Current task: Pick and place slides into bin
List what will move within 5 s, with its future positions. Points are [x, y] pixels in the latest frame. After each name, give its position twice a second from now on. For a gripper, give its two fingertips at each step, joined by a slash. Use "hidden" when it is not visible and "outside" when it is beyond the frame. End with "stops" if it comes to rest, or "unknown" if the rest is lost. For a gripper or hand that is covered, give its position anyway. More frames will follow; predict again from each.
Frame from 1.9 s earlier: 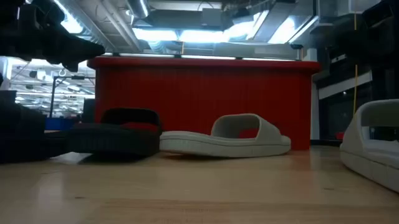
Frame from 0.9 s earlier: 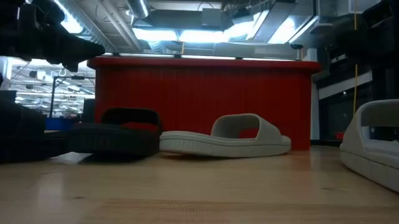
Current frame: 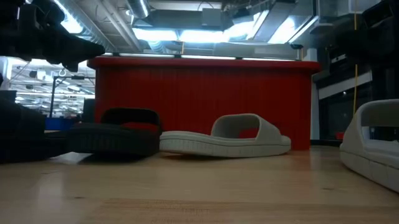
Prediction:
robot's left gripper: [104, 50]/[103, 49] [104, 50]/[103, 49] [104, 50]/[103, 49] [104, 46]/[103, 45] [98, 25]/[97, 24] [98, 26]/[98, 26] [104, 4]/[104, 4] outside outside outside outside
robot's right gripper: [336, 34]/[332, 36] [329, 24]/[326, 26] [325, 29]/[322, 32] [316, 50]/[315, 51] [315, 51]/[315, 51] [315, 50]/[315, 51] [318, 19]/[318, 19] outside outside outside outside

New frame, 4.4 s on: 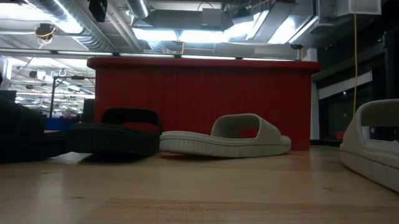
light grey slide sandal: [376, 147] [376, 147] [376, 147] [376, 147] [376, 147] [375, 147] [374, 146] [373, 146] [372, 146] [363, 107] [354, 68]
robot's right gripper: outside outside outside outside outside outside outside outside outside outside [371, 16]/[371, 16]

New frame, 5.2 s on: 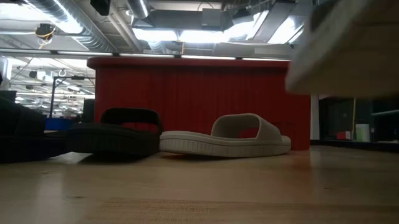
light grey slide sandal: [350, 52] [301, 36] [253, 19] [227, 10] [237, 12] [243, 19] [243, 33] [243, 50] [244, 59] [243, 57] hidden
robot's right gripper: outside outside outside outside outside [246, 4]/[246, 4] [246, 18]/[246, 18] [241, 42]/[241, 42] [245, 55]/[245, 55] [243, 63]/[243, 63] [251, 73]/[251, 73]

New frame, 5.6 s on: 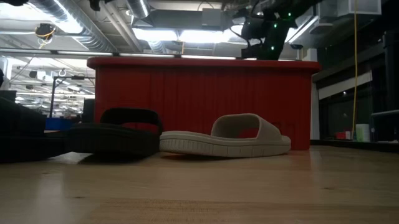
robot's right gripper: [254, 91]/[254, 91] [259, 100]/[259, 100] [259, 102]/[259, 102] [258, 108]/[258, 108] [259, 109]/[259, 109] [259, 113]/[259, 113] [259, 114]/[259, 114] [259, 119]/[259, 119] [259, 119]/[259, 118] [259, 113]/[259, 112] [249, 92]/[252, 92]

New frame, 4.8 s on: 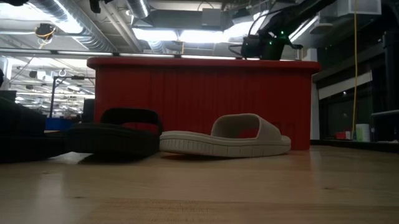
robot's right gripper: [254, 103]/[256, 103] [244, 81]/[248, 82] [212, 36]/[215, 42] [200, 6]/[204, 17] outside outside outside [225, 23]/[234, 33] [217, 60]/[232, 68] [217, 78]/[232, 82] [225, 114]/[239, 112]

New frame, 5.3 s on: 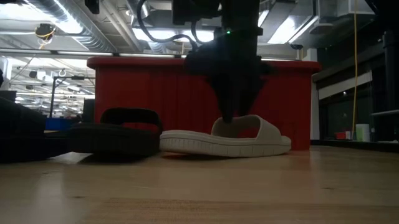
light grey slide sandal: [228, 139] [228, 139] [228, 138] [229, 138] [219, 124] [203, 101] [191, 72] [196, 43] [201, 27] [201, 16] [210, 18]
robot's right gripper: [226, 120]/[239, 117] [232, 121]/[246, 117] [236, 120]/[241, 118] [239, 119]/[240, 119] [239, 121]/[240, 121] [229, 117]/[230, 117] [213, 67]/[213, 67] [203, 18]/[204, 19] outside outside outside

